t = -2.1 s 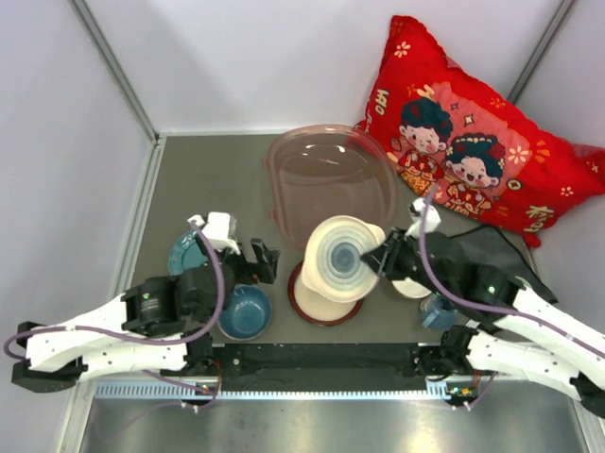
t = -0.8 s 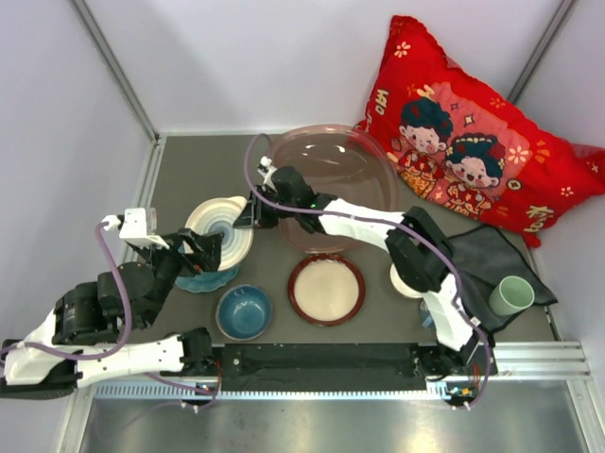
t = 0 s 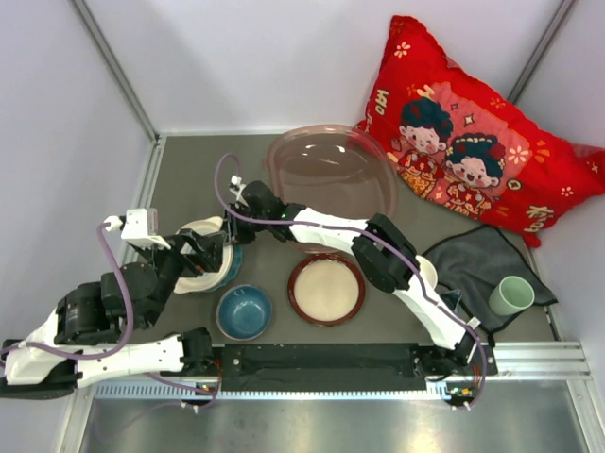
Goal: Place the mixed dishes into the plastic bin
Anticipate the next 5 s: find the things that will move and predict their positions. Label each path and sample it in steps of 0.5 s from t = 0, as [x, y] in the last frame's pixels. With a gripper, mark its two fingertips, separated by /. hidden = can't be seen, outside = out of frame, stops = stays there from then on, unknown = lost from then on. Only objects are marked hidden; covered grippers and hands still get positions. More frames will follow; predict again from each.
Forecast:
robot's left gripper: [187, 233]/[223, 232] [191, 235]/[226, 234] [192, 237]/[226, 236] [189, 239]/[222, 237] [190, 240]/[224, 238] [192, 239]/[226, 238] [192, 239]/[226, 238] [192, 239]/[226, 238] [194, 239]/[228, 239] [225, 240]/[261, 244] [264, 258]/[298, 268]
robot's right gripper: [213, 245]/[218, 245] [215, 246]/[220, 247] [215, 245]/[220, 245] [214, 246]/[222, 247] [213, 247]/[226, 248] [218, 247]/[234, 245] [224, 245]/[241, 243] [228, 236]/[247, 232] [255, 230]/[276, 226] [323, 269]/[345, 267] [355, 298]/[374, 302]

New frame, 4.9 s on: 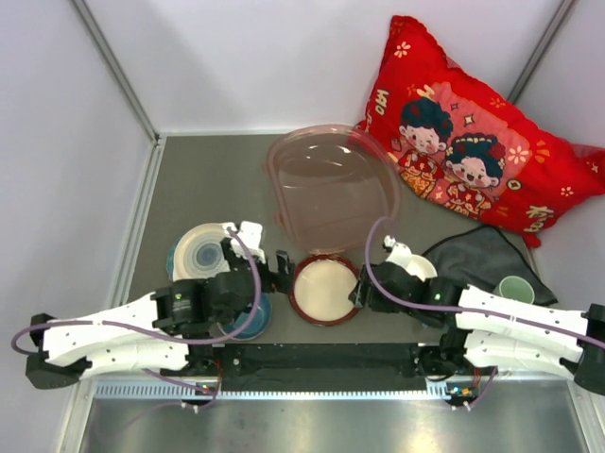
red-rimmed cream plate: [326, 290] [326, 290] [326, 290] [326, 290] [325, 289] [339, 293] [347, 296] stops
robot's left gripper: [259, 252]/[293, 261] [277, 275]/[308, 285] [282, 285]/[313, 295] [285, 288]/[316, 297] [286, 288]/[316, 296] [286, 288]/[316, 297] [300, 289]/[328, 299] [309, 287]/[327, 294] [309, 284]/[326, 290] stops
robot's right gripper: [351, 296]/[371, 299] [362, 305]/[379, 311] [356, 302]/[369, 310] [350, 300]/[361, 307] [352, 302]/[355, 304] [366, 305]/[366, 306] [377, 311]/[378, 311] [376, 313]/[377, 313] [369, 307]/[374, 311] [366, 299]/[372, 304] [372, 302]/[372, 302]

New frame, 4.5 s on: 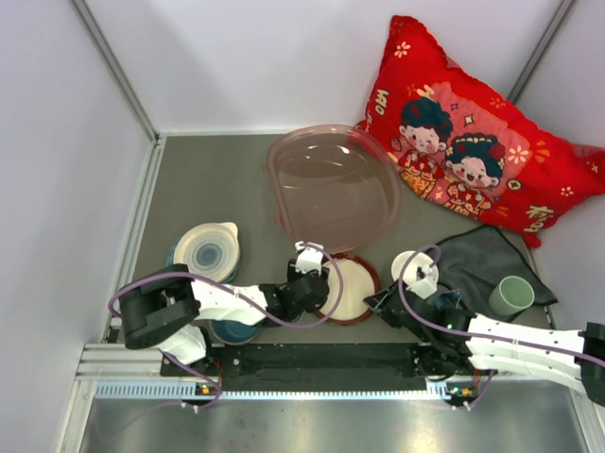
red-rimmed cream plate: [342, 290] [345, 293] [349, 297] [353, 300] [357, 299] [358, 298] [359, 299] [361, 296] [361, 295] [358, 294] [356, 294]
robot's left gripper: [307, 280]/[324, 285] [306, 279]/[325, 285] [312, 282]/[342, 294] [311, 279]/[340, 289] [311, 287]/[339, 296] [318, 292]/[339, 298] [323, 296]/[335, 298] [327, 295]/[332, 296] [330, 291]/[330, 291] [326, 288]/[326, 288] [323, 287]/[323, 287]
robot's right gripper: [366, 300]/[372, 305] [371, 301]/[371, 301] [379, 306]/[380, 306] [385, 305]/[385, 305] [390, 304]/[391, 304] [392, 304]/[392, 304] [392, 304]/[392, 304] [392, 303]/[393, 303] [395, 302]/[395, 302] [385, 297]/[392, 300] [376, 295]/[383, 299]

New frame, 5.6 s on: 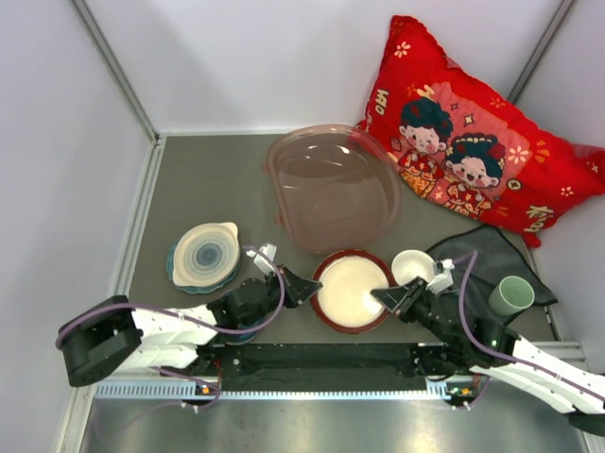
red-rimmed cream plate: [353, 292] [375, 293] [379, 264] [369, 212] [340, 173] [333, 177] [326, 180] [328, 183] [332, 188] stops
robot's left gripper: [320, 284]/[321, 284] [320, 277]/[336, 277] [319, 259]/[342, 264] [291, 250]/[318, 255] [277, 251]/[306, 256] [272, 250]/[301, 254] [269, 251]/[299, 255] [269, 251]/[298, 255] [267, 252]/[295, 256] [263, 255]/[290, 258] [246, 251]/[276, 251]
robot's right gripper: [374, 293]/[376, 294] [394, 292]/[398, 293] [402, 265]/[406, 265] [391, 214]/[395, 214] [360, 171]/[363, 173] [344, 167]/[347, 169] [342, 177]/[345, 179] [338, 172]/[352, 182] [341, 174]/[363, 183] [347, 179]/[372, 185] [331, 176]/[360, 176]

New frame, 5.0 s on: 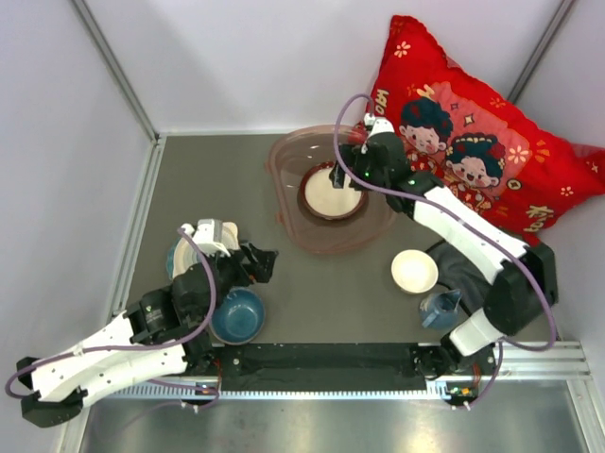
robot's left gripper: [245, 251]/[276, 251] [223, 215]/[256, 209] [186, 200]/[212, 185] [189, 211]/[215, 195] stops
robot's right gripper: [331, 176]/[360, 176] [304, 216]/[332, 211] [265, 245]/[291, 236] [226, 259]/[250, 253] [220, 261]/[243, 261] [221, 251]/[245, 254] [219, 247]/[242, 251] [218, 241]/[241, 246] [217, 241]/[238, 247] [215, 243]/[235, 250] [214, 245]/[233, 252]

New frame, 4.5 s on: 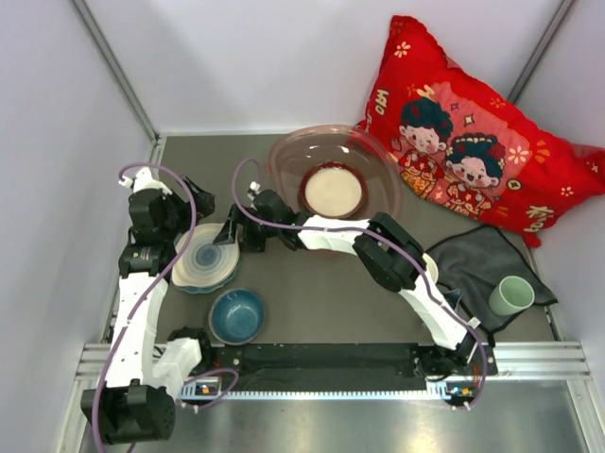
cream dish with blue ringed centre: [206, 255] [204, 255] [203, 256] [201, 257] [202, 258] [203, 255] [213, 239] [244, 209] [275, 179] [321, 163] [331, 169]
robot's left gripper: [186, 213]/[212, 196] [186, 213]/[212, 196] [186, 213]/[212, 195] [186, 213]/[212, 195] [186, 213]/[212, 195] [186, 212]/[211, 194] [185, 210]/[210, 192] [179, 195]/[205, 177] stops
robot's right gripper: [215, 243]/[235, 250] [214, 245]/[233, 252] [224, 251]/[229, 253] [226, 252]/[229, 253] [227, 252]/[231, 254] [228, 250]/[232, 252] [228, 237]/[231, 239] [249, 212]/[252, 214] [297, 182]/[300, 184] [347, 167]/[350, 170] [355, 175]/[358, 178]

